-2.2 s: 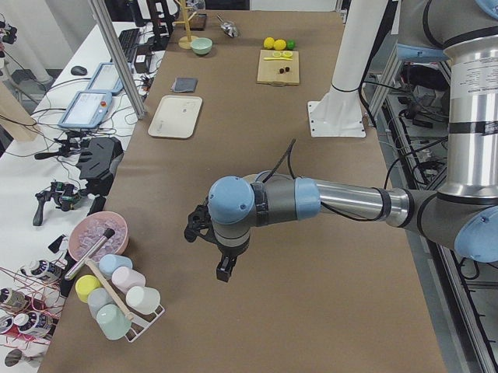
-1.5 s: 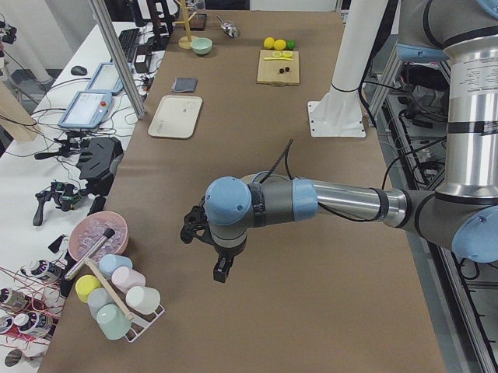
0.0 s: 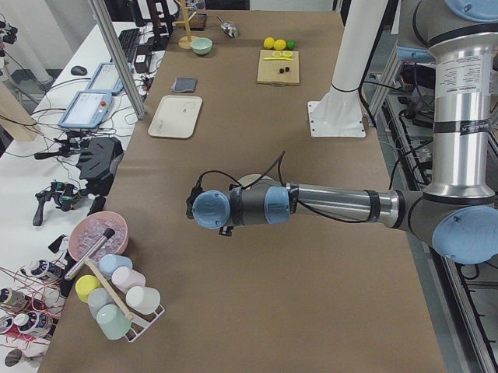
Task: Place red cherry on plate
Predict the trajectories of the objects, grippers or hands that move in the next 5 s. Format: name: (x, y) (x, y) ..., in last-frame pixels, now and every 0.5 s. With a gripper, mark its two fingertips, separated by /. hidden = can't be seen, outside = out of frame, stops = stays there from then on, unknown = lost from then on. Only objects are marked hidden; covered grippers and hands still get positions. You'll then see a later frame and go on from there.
round cream plate: (257, 194) (257, 194) (257, 194) (257, 194) (257, 194) (257, 194) (256, 193) (255, 191) (250, 176) (244, 158) (241, 142)
robot's left gripper: (232, 224)/(238, 198) (229, 231)/(236, 206) (233, 230)/(239, 206) (237, 225)/(243, 203) (241, 227)/(247, 206) (246, 219)/(250, 200) (248, 213)/(249, 206) (248, 215)/(248, 214) (250, 211)/(250, 211) (241, 190)/(241, 189) (228, 159)/(228, 159)

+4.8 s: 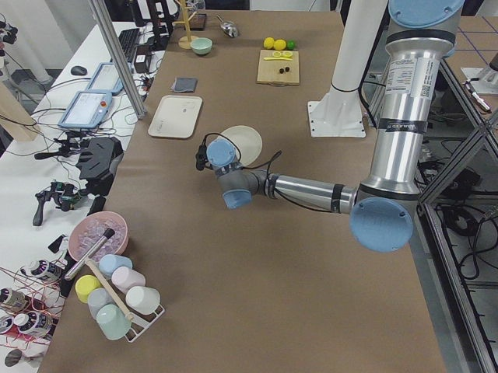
round cream plate: (240, 146) (243, 134) (246, 122) (248, 116) stops
robot's left gripper: (232, 169)/(232, 168) (227, 142)/(227, 142) (239, 128)/(239, 127) (246, 128)/(246, 128) (244, 132)/(245, 131) (240, 133)/(243, 122) (231, 140)/(234, 123) (218, 184)/(224, 162) (219, 224)/(226, 199) (228, 235)/(234, 209) (231, 237)/(237, 210)

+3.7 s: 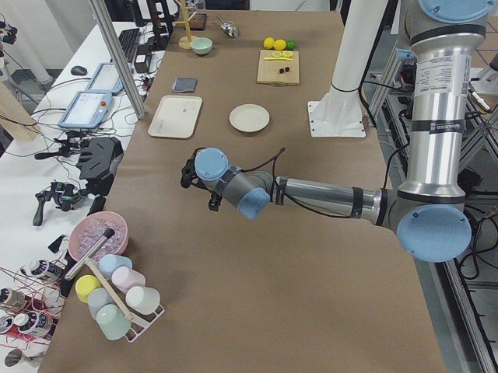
robot's left gripper: (218, 203)/(224, 179) (223, 231)/(230, 205) (230, 237)/(236, 210) (231, 236)/(237, 210) (228, 238)/(234, 212) (226, 239)/(232, 212) stops
robot's right gripper: outside outside outside (266, 8)/(266, 2) (272, 38)/(270, 31) (276, 60)/(274, 51) (280, 66)/(277, 58) (281, 70)/(278, 62) (284, 73)/(281, 65) (285, 74)/(283, 67) (286, 75)/(284, 68)

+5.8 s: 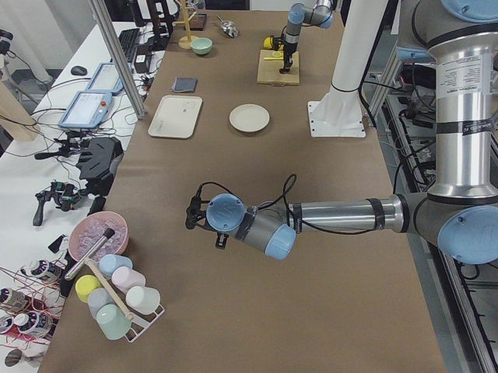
pair of dark red cherries: (284, 70) (284, 69) (277, 64) (270, 59) (262, 54) (261, 76) (258, 95) (255, 112) (253, 116) stops
robot's right gripper: (286, 73)/(286, 72) (286, 69)/(286, 68) (283, 51)/(282, 50) (271, 36)/(271, 35) (264, 50)/(264, 48) (263, 76)/(263, 75) (257, 99)/(257, 98) (256, 112)/(256, 111) (253, 115)/(253, 113) (253, 118)/(253, 114) (253, 119)/(253, 107)

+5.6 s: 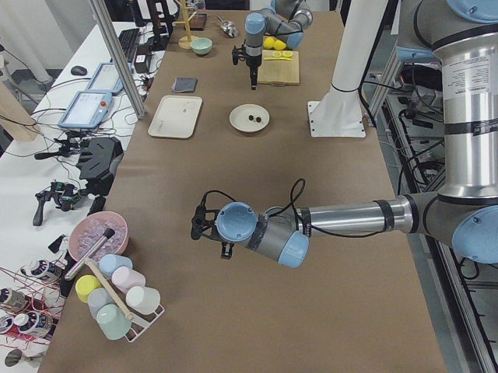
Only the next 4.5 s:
robot's left gripper: (226, 248)/(231, 220) (227, 247)/(233, 219) (227, 244)/(233, 217) (226, 234)/(233, 208) (233, 233)/(239, 207) (248, 262)/(252, 235) (252, 270)/(257, 242) (242, 265)/(248, 238) (224, 270)/(231, 244) (219, 281)/(226, 253)
robot's right gripper: (254, 90)/(253, 79) (243, 57)/(240, 47) (244, 31)/(240, 23) (254, 13)/(250, 6) (259, 9)/(256, 2) (259, 6)/(255, 1) (261, 4)/outside stops

